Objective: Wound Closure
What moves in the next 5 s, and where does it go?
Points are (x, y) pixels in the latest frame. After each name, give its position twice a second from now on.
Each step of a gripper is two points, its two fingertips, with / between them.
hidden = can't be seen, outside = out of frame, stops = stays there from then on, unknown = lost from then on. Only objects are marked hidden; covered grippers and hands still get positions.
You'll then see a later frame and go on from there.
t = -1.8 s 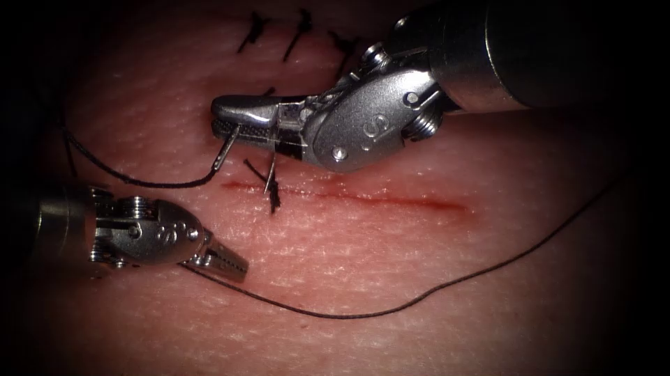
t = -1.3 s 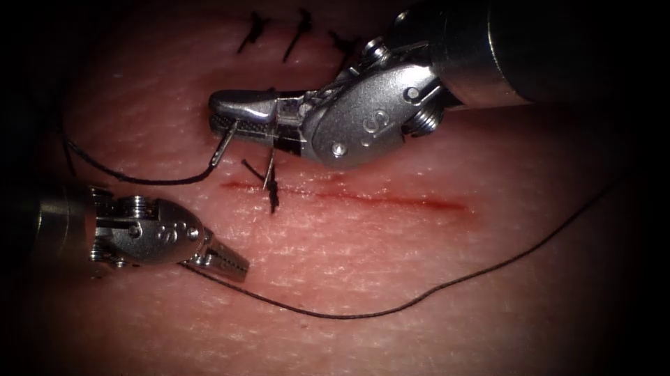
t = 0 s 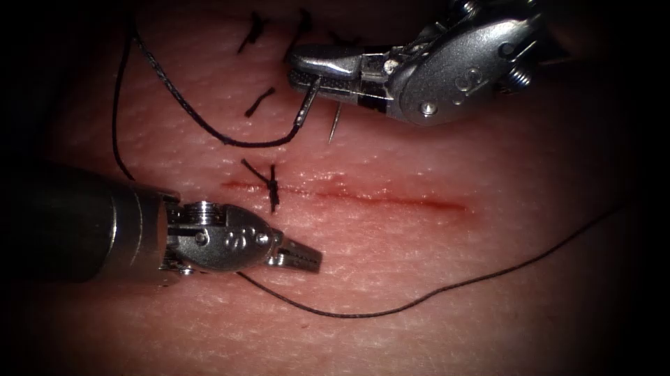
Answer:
curved suture needle: (323, 92) (321, 99) (318, 107) (317, 116) (316, 129) (314, 157) (313, 185) (312, 205) (315, 192) (318, 178) (322, 160)
black suture thread: (288, 207) (288, 208) (288, 209) (288, 212) (289, 215) (296, 226) (303, 238) (309, 244) (310, 234) (312, 224) (309, 216)
left gripper: (321, 256)/(318, 272) (324, 261)/(321, 276) (324, 265)/(321, 280) (317, 264)/(314, 279) (314, 262)/(311, 277) (313, 260)/(310, 276) (312, 259)/(309, 274) (312, 256)/(310, 271) (319, 245)/(318, 261) (326, 234)/(325, 251) (333, 220)/(331, 235)
right gripper: (290, 56)/(290, 76) (288, 69)/(288, 88) (286, 81)/(287, 100) (284, 90)/(285, 109) (284, 106)/(285, 123) (284, 139)/(285, 156) (284, 172)/(285, 188) (285, 195)/(286, 211) (290, 179)/(290, 196) (295, 163)/(294, 182) (298, 141)/(296, 159)

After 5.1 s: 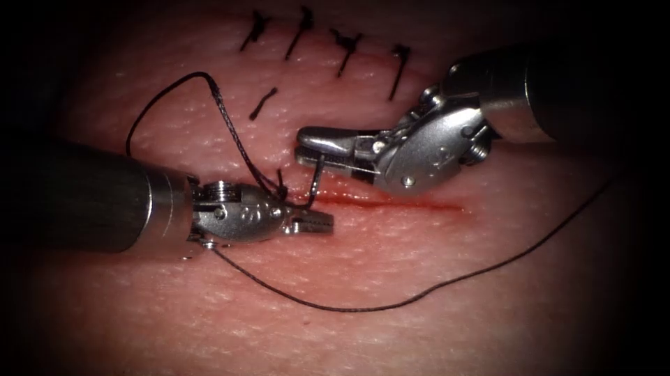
curved suture needle: (323, 157) (326, 142) (326, 137) (327, 132) (307, 151) (307, 177) (308, 192) (322, 203) (320, 186) (325, 151) (325, 145)
black suture thread: (309, 215) (298, 216) (298, 206) (298, 195) (290, 199) (284, 211) (278, 217) (276, 222) (274, 214) (274, 200) (278, 193)
left gripper: (334, 217)/(332, 232) (327, 230)/(326, 244) (322, 232)/(321, 246) (318, 234)/(317, 248) (313, 233)/(311, 249) (308, 230)/(306, 245) (306, 229)/(304, 243) (305, 229)/(304, 243) (306, 229)/(304, 243) (310, 233)/(309, 248) (311, 234)/(310, 248)
right gripper: (298, 136)/(296, 155) (296, 116)/(294, 135) (301, 106)/(297, 127) (305, 97)/(300, 119) (272, 123)/(269, 146) (276, 153)/(271, 179) (281, 167)/(272, 194) (307, 174)/(299, 194) (301, 158)/(295, 178) (301, 122)/(297, 142) (303, 110)/(299, 129)

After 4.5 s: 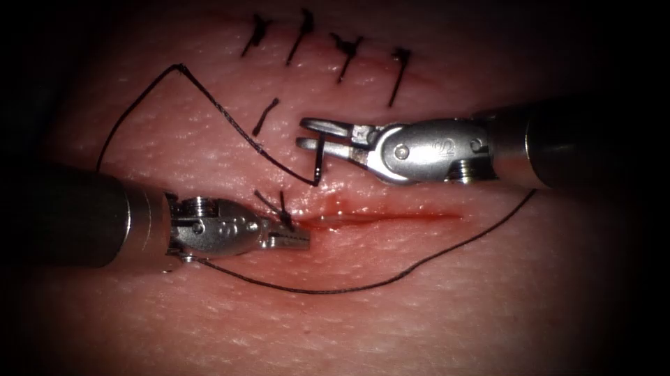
curved suture needle: (325, 151) (325, 145) (326, 138) (327, 132) (327, 121) (326, 112) (315, 147) (316, 159) (321, 165) stops
black suture thread: (274, 200) (278, 193) (282, 187) (287, 184) (288, 182) (283, 167) (272, 179) (270, 183) (270, 184) (276, 182) (281, 173)
left gripper: (310, 233)/(309, 248) (311, 234)/(310, 248) (312, 234)/(311, 249) (313, 235)/(312, 250) (315, 236)/(313, 250) (313, 238)/(312, 253) (313, 239)/(312, 255) (314, 240)/(312, 255) (315, 240)/(313, 255) (329, 251)/(326, 266) (337, 254)/(333, 270)
right gripper: (301, 122)/(297, 142) (303, 110)/(299, 129) (305, 98)/(301, 117) (306, 87)/(301, 104) (305, 71)/(301, 90) (308, 64)/(303, 81) (293, 106)/(288, 124) (296, 117)/(290, 134) (305, 120)/(298, 136) (306, 111)/(300, 127) (304, 107)/(298, 123)

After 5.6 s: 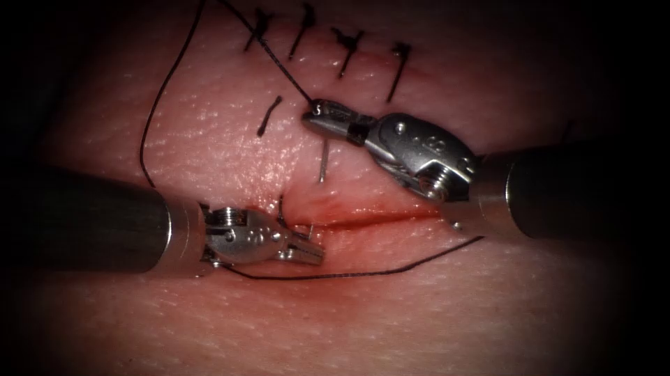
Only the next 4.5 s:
curved suture needle: (321, 174) (319, 173) (313, 184) (307, 194) (302, 205) (309, 201) (309, 194) (314, 178) (312, 171) (308, 203)
black suture thread: (270, 159) (270, 155) (264, 157) (259, 160) (255, 163) (264, 163) (266, 161) (275, 158) (278, 157) (282, 174)
left gripper: (325, 250)/(319, 264) (317, 251)/(313, 265) (313, 251)/(309, 266) stops
right gripper: (310, 106)/(304, 119) (311, 109)/(306, 120) (300, 127)/(296, 138) (293, 135)/(285, 156) (285, 143)/(274, 174) (308, 117)/(294, 154) (301, 114)/(292, 139) (307, 106)/(301, 121) (303, 99)/(299, 111) (301, 140)/(297, 150)

